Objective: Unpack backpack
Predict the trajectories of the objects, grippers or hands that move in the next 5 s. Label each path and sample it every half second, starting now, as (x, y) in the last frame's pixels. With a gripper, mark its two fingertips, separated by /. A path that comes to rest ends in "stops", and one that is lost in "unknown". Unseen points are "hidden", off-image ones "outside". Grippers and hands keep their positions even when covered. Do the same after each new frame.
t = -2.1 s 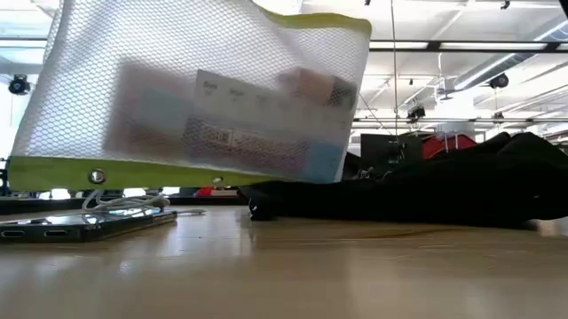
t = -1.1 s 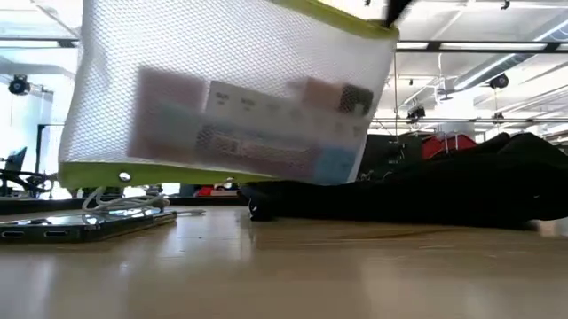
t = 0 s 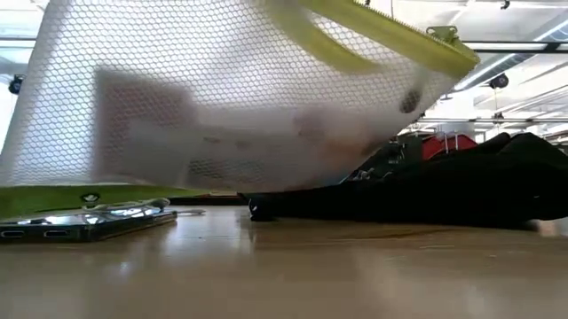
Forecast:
white mesh pouch with yellow-green zipper: (217, 96) (217, 96) (217, 96) (220, 103) (230, 139) (233, 147) (239, 150) (242, 151) (235, 146) (235, 151) (235, 155)
black backpack: (435, 184) (435, 184) (435, 184) (435, 184) (435, 184) (435, 184) (435, 184) (435, 184) (435, 184) (413, 183) (413, 183)
small black block: (377, 142) (373, 147) (369, 153) (361, 165) (340, 200) (332, 209) (332, 212) (331, 213) (324, 214) stops
pink rectangular adapter: (333, 137) (326, 148) (318, 160) (308, 175) (287, 206) (279, 213) (279, 215) (277, 216) (269, 216) stops
grey charger with printed label: (224, 173) (215, 171) (207, 170) (200, 168) hidden hidden hidden hidden hidden hidden hidden
red playing card box: (144, 127) (129, 124) (114, 122) (110, 131) (151, 186) (160, 197) (162, 199) (162, 199) (155, 197) (160, 202) (162, 204)
flat white packet: (244, 149) (239, 150) (235, 150) (238, 154) (276, 170) (284, 172) (287, 172) (287, 172) (284, 171) (266, 184) (266, 185)
left gripper: outside outside outside outside (182, 22)/(169, 18) (212, 42)/(189, 37) (236, 71)/(213, 67) (227, 77)/(207, 70) (210, 78)/(191, 69) (227, 80)/(204, 71) (234, 89)/(211, 80)
right gripper: outside outside outside (330, 34)/(318, 23) (258, 62)/(266, 50) (245, 58)/(255, 46) (259, 46)/(265, 36) (329, 82)/(323, 70) (486, 159)/(451, 146) (435, 182)/(413, 173) (384, 143)/(376, 133)

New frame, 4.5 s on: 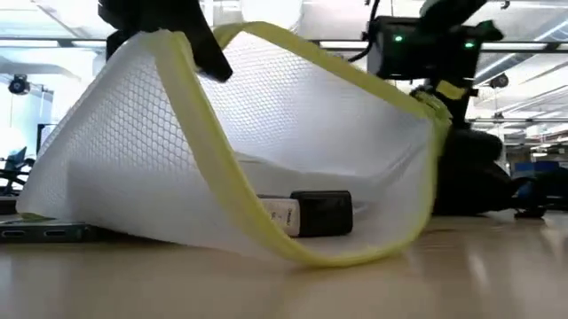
white mesh pouch with yellow-green zipper: (235, 151) (235, 155) (235, 160) (231, 172) (226, 184) (231, 184) (231, 184) (229, 183) (220, 177) (217, 172) (236, 166)
small black block: (321, 214) (322, 214) (324, 214) (325, 213) (327, 213) (353, 138) hidden hidden hidden hidden hidden
red playing card box: (160, 202) (162, 204) (164, 205) (166, 210) (169, 214) (169, 214) (169, 214) (168, 214) (163, 211) (164, 209) (184, 215)
flat white packet: (266, 184) (266, 185) (266, 186) (264, 188) (262, 191) (264, 191) (264, 191) (262, 191) (250, 191) (243, 191) (259, 191)
left gripper: (227, 80)/(204, 71) (234, 89)/(211, 80) (241, 97)/(219, 89) (244, 120)/(222, 110) (246, 145)/(225, 135) (245, 145)/(224, 135) (246, 145)/(225, 135) (247, 142)/(226, 132) (249, 130)/(230, 121) (256, 117)/(238, 108) (282, 96)/(263, 90)
right gripper: (435, 182)/(413, 173) (384, 143)/(376, 133) (334, 105)/(338, 92) (331, 159)/(325, 145) (340, 235)/(317, 222) (406, 160)/(385, 147) (566, 182)/(566, 168) (540, 186)/(539, 171) (403, 209)/(391, 183) (311, 224)/(293, 191) (403, 211)/(391, 184)

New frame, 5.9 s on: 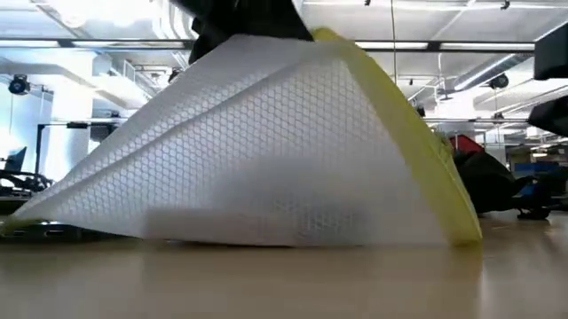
white mesh pouch with yellow-green zipper: (271, 155) (267, 155) (263, 155) (253, 158) (231, 158) (203, 160) (195, 161) (188, 163) (181, 166) (174, 175) (167, 184)
slim pale pink item: (297, 213) (292, 212) (286, 211) (287, 209) (307, 191) (348, 146) hidden hidden hidden hidden hidden
grey charger with printed label: (330, 223) (325, 223) (319, 223) (318, 221) (308, 218) (288, 222) (286, 223) (284, 224) (283, 225) (286, 226) (290, 227)
red playing card box: (220, 226) (215, 226) (210, 226) (213, 225) (204, 224) (175, 228) (169, 228) (164, 228) (161, 229) (168, 231) (175, 232)
flat white packet: (288, 191) (283, 189) (277, 188) (277, 189) (262, 188) (243, 191) (239, 191) (234, 192) stops
left gripper: (328, 60)/(309, 58) (323, 60)/(303, 58) (317, 60)/(298, 58) (313, 70)/(293, 66) (288, 82)/(269, 77) (227, 91)/(207, 85) (232, 93)/(209, 88) (237, 96)/(210, 91) (237, 102)/(209, 97) (220, 124)/(195, 118) (202, 146)/(181, 138)
right gripper: (566, 186)/(566, 173) (498, 174)/(494, 160) (427, 162)/(420, 147) (359, 212)/(347, 176) (334, 196)/(326, 180) (373, 149)/(371, 136) outside outside outside outside (282, 232)/(297, 215)

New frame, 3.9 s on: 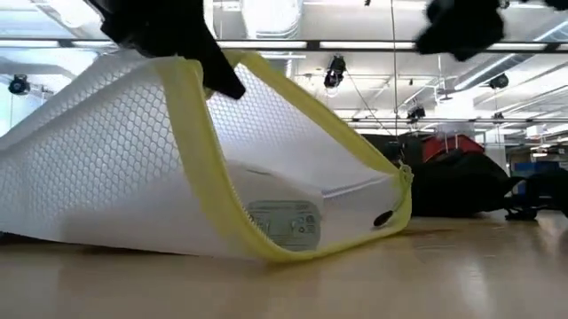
white mesh pouch with yellow-green zipper: (182, 164) (175, 173) (168, 182) (165, 188) (167, 188) (169, 188) (169, 188) (170, 188) (170, 188) (175, 189) (182, 191)
red playing card box: (160, 229) (167, 230) (173, 232) (180, 233) (187, 233) (192, 233) (194, 233) (195, 233) (195, 233) (201, 231) (209, 229)
flat white packet: (231, 192) (231, 193) (231, 193) (231, 193) (232, 193) (233, 192) (233, 192) (234, 191) (234, 191) (238, 192) (244, 193)
left gripper: (240, 97)/(211, 93) (223, 120)/(198, 113) (206, 142)/(184, 134) (199, 156)/(179, 147) (210, 158)/(188, 148) (217, 158)/(194, 148) (219, 155)/(196, 147) (221, 153)/(197, 144) (222, 152)/(198, 143) (227, 154)/(204, 146) (234, 157)/(213, 150)
right gripper: outside outside outside (282, 232)/(297, 215) outside outside outside outside (294, 138)/(298, 122) (265, 155)/(265, 126) (264, 159)/(259, 132)

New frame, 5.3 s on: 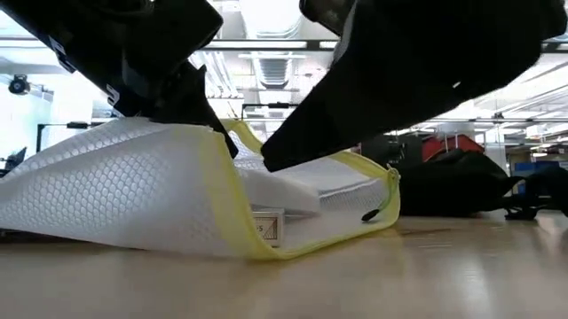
white mesh pouch with yellow-green zipper: (182, 191) (180, 191) (179, 191) (177, 191) (177, 191) (177, 192) (171, 195) (169, 193) (170, 185) (173, 171) (192, 151)
red playing card box: (209, 229) (209, 229) (209, 229) (209, 229) (209, 229) (331, 165) (479, 96) (549, 101) (558, 137) (560, 161) (551, 209)
flat white packet: (244, 193) (243, 193) (242, 193) (241, 193) (241, 193) (241, 197) (234, 200) (233, 200) (232, 199) stops
left gripper: (234, 158)/(213, 151) (234, 158)/(213, 151) (234, 159)/(212, 151) (233, 160)/(212, 152) (233, 161)/(212, 153) (231, 163)/(208, 156) (224, 170)/(199, 161) (224, 167)/(198, 158) (224, 148)/(196, 141) (218, 122)/(190, 116) (238, 84)/(215, 77)
right gripper: (267, 168)/(264, 149) (260, 196)/(254, 175) (252, 223)/(244, 202) (247, 245)/(236, 223) (250, 245)/(238, 224) (399, 171)/(387, 143) (541, 91)/(536, 60) (566, 100)/(566, 69) (566, 140)/(566, 109) (566, 167)/(566, 136) (566, 190)/(565, 169)

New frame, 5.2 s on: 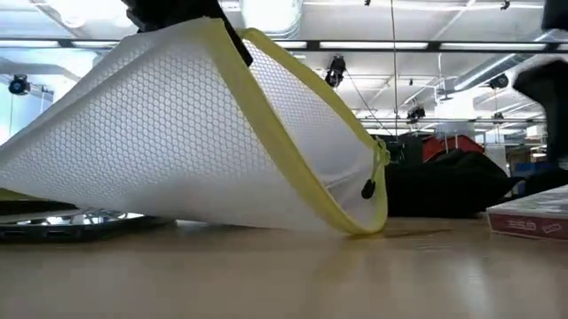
white mesh pouch with yellow-green zipper: (204, 140) (226, 133) (204, 137) (177, 128) (151, 151) (145, 152) (140, 152) (138, 152) (138, 156) (136, 152) (131, 147)
flat white packet: (226, 199) (244, 204) (226, 204) (186, 204) (182, 208) (182, 206) (186, 205) (213, 202) (235, 201) (230, 205) (211, 211)
left gripper: (249, 65)/(229, 58) (266, 37)/(247, 34) (266, 49)/(247, 44) (248, 44)/(226, 43) (229, 92)/(200, 89) (227, 95)/(197, 91) (226, 99)/(197, 93) (222, 102)/(196, 95) (223, 105)/(193, 98) (224, 90)/(197, 86) (224, 73)/(200, 73)
right gripper: (566, 177)/(564, 164) (366, 34)/(373, 22) (315, 182)/(302, 155) (306, 191)/(300, 159) (318, 177)/(314, 167) (278, 190)/(269, 162) (256, 207)/(242, 174) (261, 180)/(263, 163) (287, 148)/(282, 135) (277, 157)/(268, 141) (251, 180)/(242, 158)

